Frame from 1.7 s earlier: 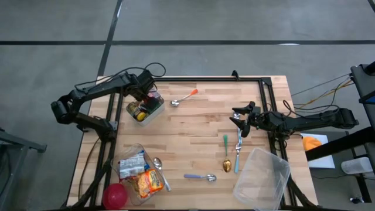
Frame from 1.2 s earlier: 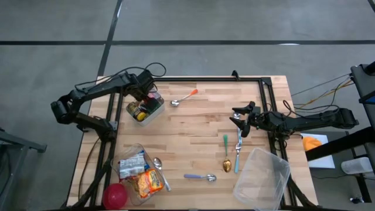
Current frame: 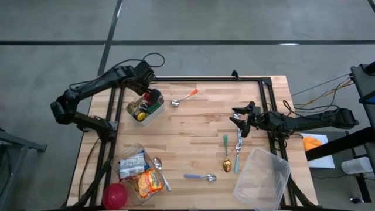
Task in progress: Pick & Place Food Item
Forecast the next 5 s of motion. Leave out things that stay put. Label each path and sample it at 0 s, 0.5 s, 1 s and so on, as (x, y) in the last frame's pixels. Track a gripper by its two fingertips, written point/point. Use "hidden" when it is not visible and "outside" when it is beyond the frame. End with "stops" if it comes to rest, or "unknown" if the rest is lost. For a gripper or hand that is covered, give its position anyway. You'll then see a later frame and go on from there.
robot's left gripper: (146, 90)/(156, 97) (163, 90)/(171, 100) (176, 96)/(182, 108) (176, 93)/(183, 105) (168, 94)/(175, 107) (160, 98)/(162, 114) (147, 96)/(149, 112) (146, 98)/(148, 114) (149, 102)/(151, 116) (149, 101)/(151, 116) (148, 106)/(150, 120)

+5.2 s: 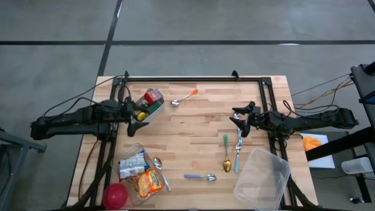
robot's left gripper: (147, 109)/(149, 123) (146, 112)/(148, 126) (147, 118)/(149, 131) stops
robot's right gripper: (229, 117)/(232, 109) (230, 116)/(232, 109) (230, 113)/(235, 107) (229, 119)/(238, 116) (229, 127)/(239, 124) (232, 128)/(241, 126) (233, 127)/(241, 125) (236, 126)/(237, 125) stops

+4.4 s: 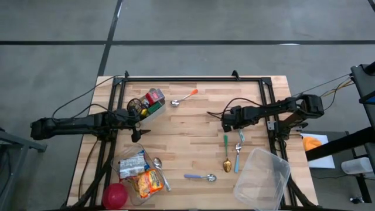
spoon with teal patterned handle: (238, 126) (238, 126) (238, 125) (238, 127) (247, 147) (255, 167) (258, 178) (256, 182) (256, 183) stops
robot's right gripper: (235, 124)/(237, 124) (235, 124)/(236, 124) (236, 124)/(236, 124) (230, 117)/(230, 117) (231, 133)/(231, 133) (253, 165)/(253, 165) (258, 181)/(258, 181) (256, 182)/(256, 182) (256, 183)/(258, 182) (254, 183)/(259, 181) (246, 181)/(250, 178)

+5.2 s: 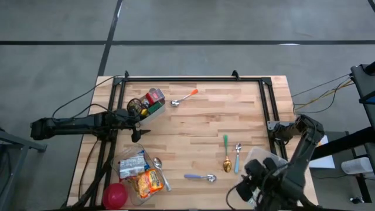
gold spoon with green handle: (227, 155) (227, 155) (227, 155) (227, 155) (227, 155) (227, 155) (227, 155) (230, 154) (227, 153) (226, 145) (234, 151)
small spoon with light blue handle: (237, 158) (237, 158) (237, 158) (237, 158) (237, 158) (237, 158) (237, 158) (246, 154) stops
robot's right gripper: (242, 175)/(246, 172) (230, 146)/(234, 142) (220, 143)/(224, 140) (223, 147)/(227, 145) (223, 152)/(227, 151) (224, 153)/(229, 151) (225, 153)/(228, 152) (227, 152)/(228, 152) (224, 151)/(225, 151) (220, 142)/(221, 142) (232, 149)/(233, 148)

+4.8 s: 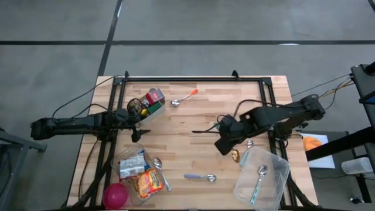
gold spoon with green handle: (227, 142) (244, 163) (259, 180) (260, 181) (260, 179) (257, 185) stops
robot's right gripper: (225, 142)/(226, 142) (245, 166)/(245, 166) (258, 182)/(259, 182) (262, 181)/(262, 181) (262, 176)/(263, 176) (259, 178)/(264, 177) (256, 177)/(261, 175) (244, 170)/(248, 167) (234, 150)/(239, 147) (235, 135)/(239, 133) (242, 140)/(247, 138)

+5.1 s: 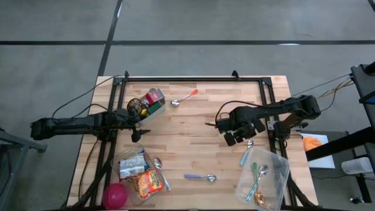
small spoon with light blue handle: (246, 153) (246, 153) (246, 153) (245, 152) (237, 144) stops
robot's right gripper: (243, 141)/(247, 139) (244, 144)/(248, 142) (245, 148)/(249, 146) (243, 147)/(247, 145) (232, 136)/(236, 135) (229, 133)/(234, 132) (234, 140)/(238, 139) (234, 138)/(238, 138) (233, 138)/(238, 138) stops

